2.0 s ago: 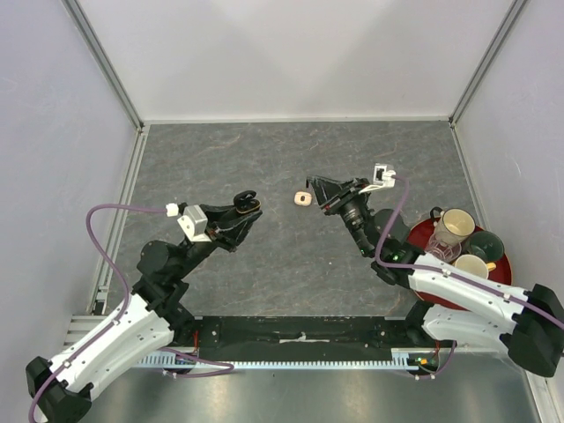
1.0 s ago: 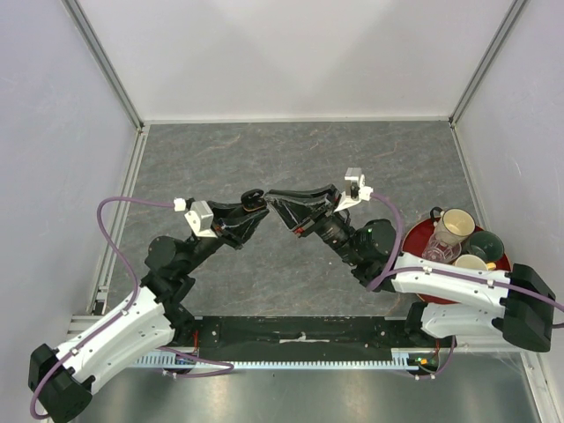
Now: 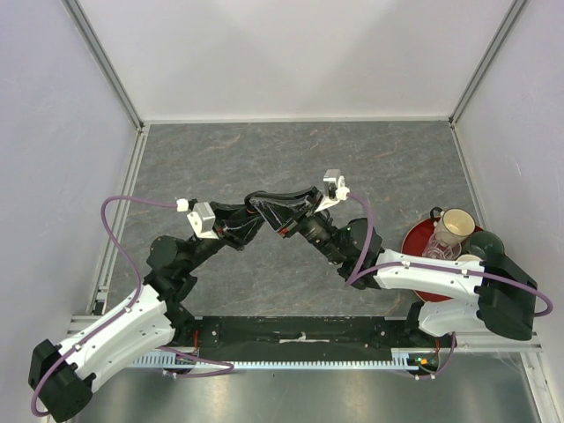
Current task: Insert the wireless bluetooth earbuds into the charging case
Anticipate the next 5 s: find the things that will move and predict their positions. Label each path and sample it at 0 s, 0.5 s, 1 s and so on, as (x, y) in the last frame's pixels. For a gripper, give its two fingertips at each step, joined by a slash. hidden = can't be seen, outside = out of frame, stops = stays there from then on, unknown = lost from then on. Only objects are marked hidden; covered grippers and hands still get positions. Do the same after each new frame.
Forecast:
robot's right gripper: (252, 198)/(255, 195) (252, 198)/(254, 196) (250, 202)/(252, 199) (248, 203)/(251, 200) (249, 202)/(252, 200) (248, 201)/(252, 198) (249, 202)/(252, 199) (249, 203)/(252, 201) (249, 204)/(253, 201) (249, 206)/(254, 202) (257, 207)/(269, 198)

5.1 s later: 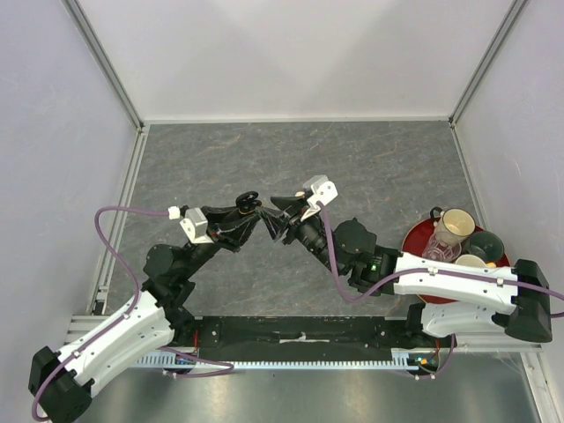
black charging case: (248, 204) (247, 204) (246, 204) (248, 206) (255, 210) (266, 215) (274, 220) (276, 222) (282, 221) (292, 219) (302, 217)
black earbud: (246, 208) (244, 208) (244, 208) (245, 210) hidden (264, 218) hidden hidden hidden hidden hidden
robot's left gripper: (258, 203)/(263, 209) (256, 203)/(261, 209) (255, 203)/(260, 209) (257, 205)/(262, 211) (266, 209)/(270, 217) (275, 216)/(278, 224) (283, 223)/(285, 231) (284, 223)/(287, 231) (282, 219)/(285, 226) (291, 218)/(294, 223) (306, 222)/(310, 224)
robot's right gripper: (257, 206)/(270, 197) (266, 202)/(287, 190) (278, 198)/(309, 189) (262, 206)/(292, 187) (256, 208)/(282, 187) (275, 169)/(301, 159) (263, 191)/(287, 180) (266, 197)/(289, 188) (268, 200)/(292, 191) (321, 181)/(350, 188) (328, 183)/(358, 191)

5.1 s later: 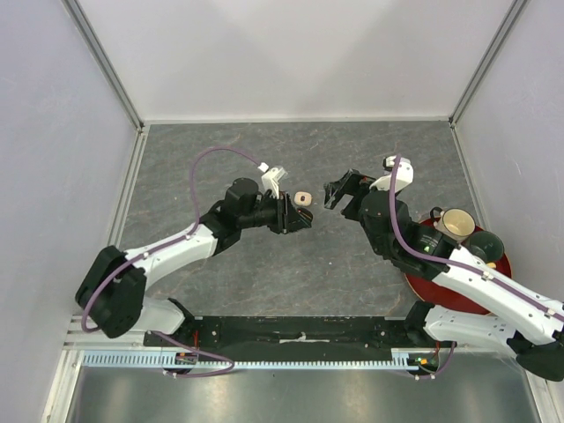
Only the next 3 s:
black charging case: (303, 217) (302, 221) (302, 225) stops
robot's left gripper: (306, 223)/(310, 224) (312, 233)/(316, 231) (310, 229)/(314, 226) (307, 233)/(312, 228) (301, 239)/(310, 230) (284, 242)/(297, 234) (255, 196)/(277, 198)

